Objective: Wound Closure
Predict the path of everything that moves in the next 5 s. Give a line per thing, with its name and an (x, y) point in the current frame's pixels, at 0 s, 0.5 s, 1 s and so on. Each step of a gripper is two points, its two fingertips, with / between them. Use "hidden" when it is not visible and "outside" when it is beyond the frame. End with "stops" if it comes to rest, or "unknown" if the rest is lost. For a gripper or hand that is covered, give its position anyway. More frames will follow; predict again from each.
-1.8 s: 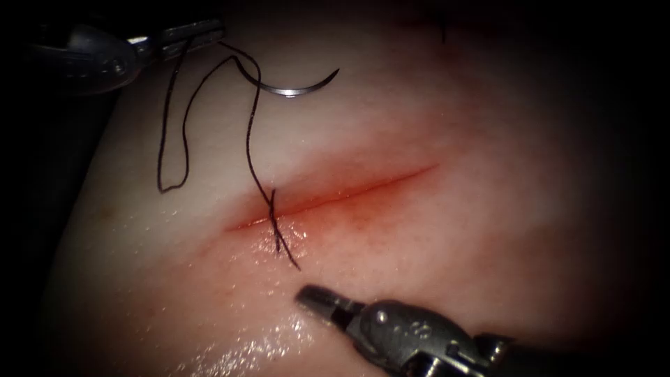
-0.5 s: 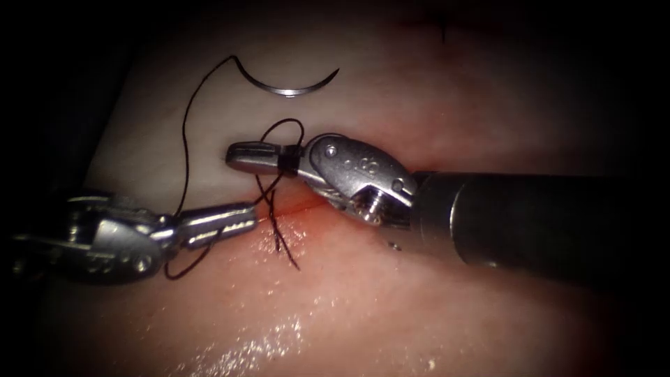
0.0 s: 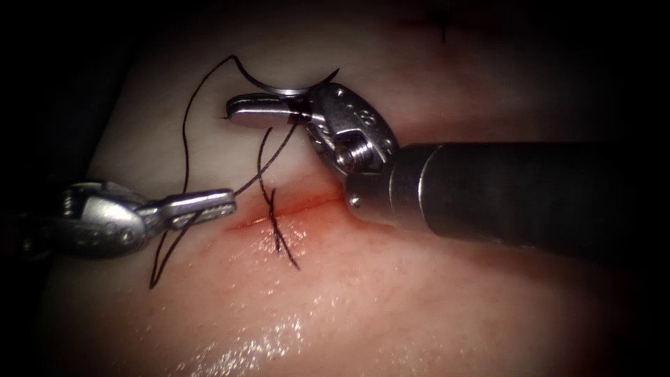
curved suture needle: (292, 90) (292, 90) (292, 90) (292, 90) (292, 90) (292, 90) (292, 90) (291, 90) (287, 92) (279, 99) (277, 106)
black suture thread: (221, 183) (221, 182) (225, 187) (224, 192) (220, 196) (218, 197) (218, 199) (222, 214) (232, 236) (232, 258) (233, 263)
left gripper: (232, 195)/(234, 209) (244, 173)/(246, 186) (254, 169)/(256, 181) (258, 172)/(259, 185) (257, 174)/(258, 187) (252, 176)/(254, 188) (252, 192)/(253, 206) (276, 271)/(277, 283) (326, 356)/(326, 370) outside outside
right gripper: (228, 115)/(229, 103) (222, 140)/(220, 129) (256, 213)/(251, 205) (281, 246)/(276, 239) (288, 270)/(286, 256) (285, 287)/(287, 263) (294, 256)/(291, 249) (287, 225)/(284, 220) (289, 232)/(285, 226) (285, 227)/(281, 221) (279, 205)/(275, 198)

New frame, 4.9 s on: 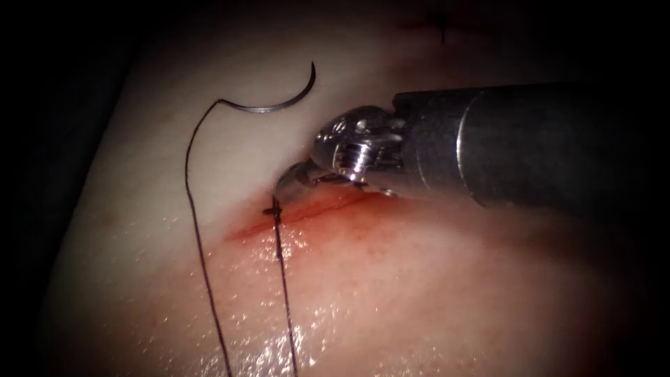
black suture thread: (232, 262) (234, 266) (235, 270) (240, 270) (245, 265) (225, 248) (210, 222) (219, 216) (226, 235) (238, 251) (243, 254)
left gripper: outside outside outside outside (221, 360)/(219, 373) (211, 259)/(209, 275) (209, 138)/(208, 156) (229, 131)/(229, 147) (258, 183)/(258, 197) (299, 224)/(299, 238) (308, 239)/(307, 251)
right gripper: (280, 205)/(275, 198) (276, 204)/(272, 196) (273, 202)/(268, 195) (285, 200)/(280, 170) (286, 185)/(284, 157) (261, 196)/(259, 184) (235, 225)/(232, 213) (225, 217)/(223, 204) (232, 182)/(238, 166) (238, 175)/(259, 150) (252, 184)/(286, 156)

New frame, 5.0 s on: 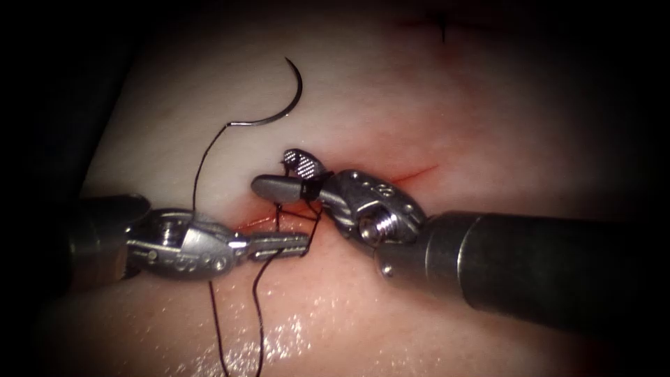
black suture thread: (243, 254) (243, 257) (243, 258) (238, 254) (238, 254) (240, 260) (240, 263) (237, 248) (229, 212) (223, 180) (225, 164)
left gripper: (308, 239)/(307, 251) (307, 243)/(306, 256) (305, 249)/(304, 262) (286, 242)/(285, 255) (281, 242)/(280, 254) (287, 254)/(287, 266) (284, 259)/(284, 271) (266, 224)/(266, 235) (243, 136)/(243, 148) (223, 61)/(224, 74) (215, 38)/(217, 50)
right gripper: (252, 184)/(286, 156) (252, 183)/(287, 163) (261, 179)/(286, 169) (277, 169)/(282, 163) (274, 173)/(294, 164) (263, 183)/(299, 174) (262, 187)/(286, 179) (277, 188)/(281, 181) (272, 188)/(277, 181) (269, 190)/(275, 181) (271, 195)/(279, 187)

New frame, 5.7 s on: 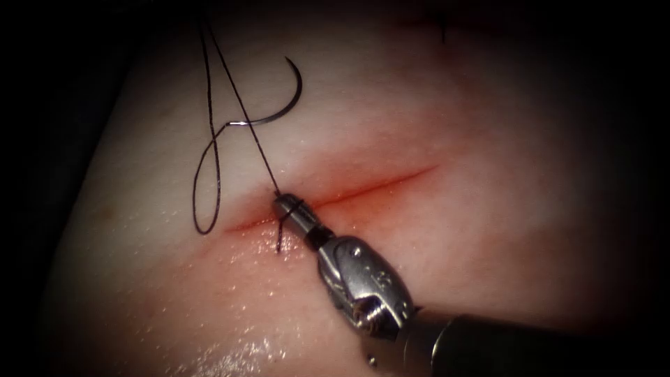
curved suture needle: (281, 111) (272, 97) stops
black suture thread: (227, 141) (218, 120) (213, 112) (209, 115) (207, 115) (207, 114) (207, 113) (218, 112) (220, 113) (232, 111) (229, 108)
left gripper: (205, 5)/(207, 17) outside outside (199, 10)/(201, 23) (188, 10)/(190, 23) (185, 9)/(187, 21) (184, 8)/(186, 20) outside outside outside outside
right gripper: (275, 203)/(284, 196) (273, 210)/(282, 202) (270, 215)/(279, 207) (252, 259)/(281, 223) (268, 271)/(308, 229) (274, 261)/(317, 223) (278, 236)/(298, 218) (281, 239)/(289, 231) (280, 267)/(289, 258) (278, 273)/(288, 264) (282, 234)/(307, 207)

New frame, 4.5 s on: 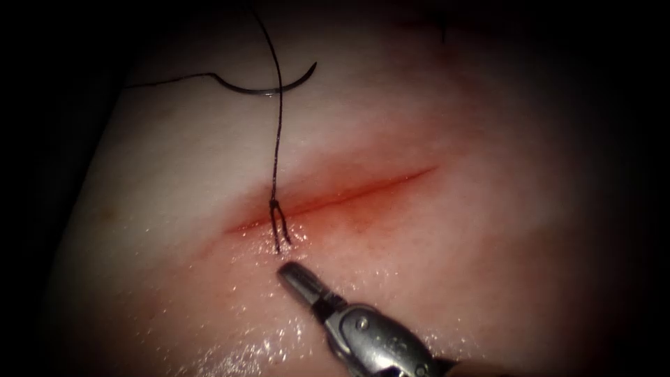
curved suture needle: (268, 90) (269, 94) (272, 102) (279, 96) (280, 93) (278, 97) (276, 102) (276, 102) (274, 104) (272, 112) (274, 122)
black suture thread: (232, 111) (229, 108) (224, 110) (207, 116) (199, 113) (194, 115) (188, 117) (186, 115) (186, 118) (208, 139) (259, 268)
left gripper: outside outside (117, 40)/(117, 50) (90, 60)/(90, 71) (93, 61)/(93, 72) (96, 61)/(96, 73) (98, 62)/(98, 73) (93, 60)/(93, 72) (95, 62)/(95, 74) (114, 54)/(116, 66) (215, 245)/(218, 259)
right gripper: (278, 273)/(288, 264) (282, 234)/(307, 207) (283, 193)/(320, 154) (258, 197)/(295, 157) (238, 204)/(274, 161) (222, 203)/(254, 157) (205, 202)/(234, 153) (210, 182)/(225, 157) (223, 190)/(246, 153) (371, 229)/(401, 171) (528, 245)/(547, 185)

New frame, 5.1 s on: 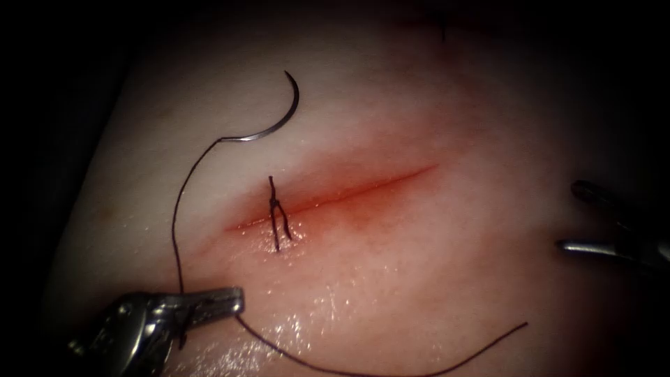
black suture thread: (270, 299) (258, 304) (246, 309) (233, 313) stops
left gripper: (240, 293)/(243, 308) (223, 276)/(230, 309) (206, 258)/(218, 310) (189, 241)/(205, 311) (265, 214)/(281, 270) (285, 212)/(289, 245) (309, 218)/(307, 247) (296, 216)/(294, 239) (281, 216)/(281, 225) (272, 215)/(272, 224) (269, 218)/(269, 226)
right gripper: (558, 247)/(575, 187) (549, 237)/(566, 176) (541, 226)/(557, 164) (532, 216)/(549, 153) (463, 231)/(477, 165) (415, 246)/(428, 178) (410, 244)/(424, 177) (402, 245)/(414, 178) (365, 251)/(366, 186) (286, 247)/(278, 189) (268, 243)/(258, 184)

